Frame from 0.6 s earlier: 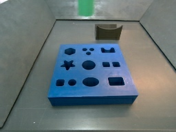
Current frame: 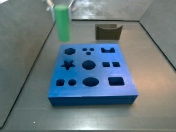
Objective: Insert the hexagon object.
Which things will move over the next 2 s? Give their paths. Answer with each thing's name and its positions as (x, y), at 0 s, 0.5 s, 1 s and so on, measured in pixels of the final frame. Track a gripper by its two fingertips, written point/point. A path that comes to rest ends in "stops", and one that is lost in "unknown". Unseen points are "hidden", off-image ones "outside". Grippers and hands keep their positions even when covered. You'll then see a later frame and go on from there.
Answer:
green hexagonal peg: (63, 23) (60, 31) (66, 37) (70, 42) (70, 46)
robot gripper: (54, 22)/(70, 21) (53, 30)/(67, 30) (58, 36)/(72, 35) (63, 41)/(76, 41) (63, 45)/(76, 44)

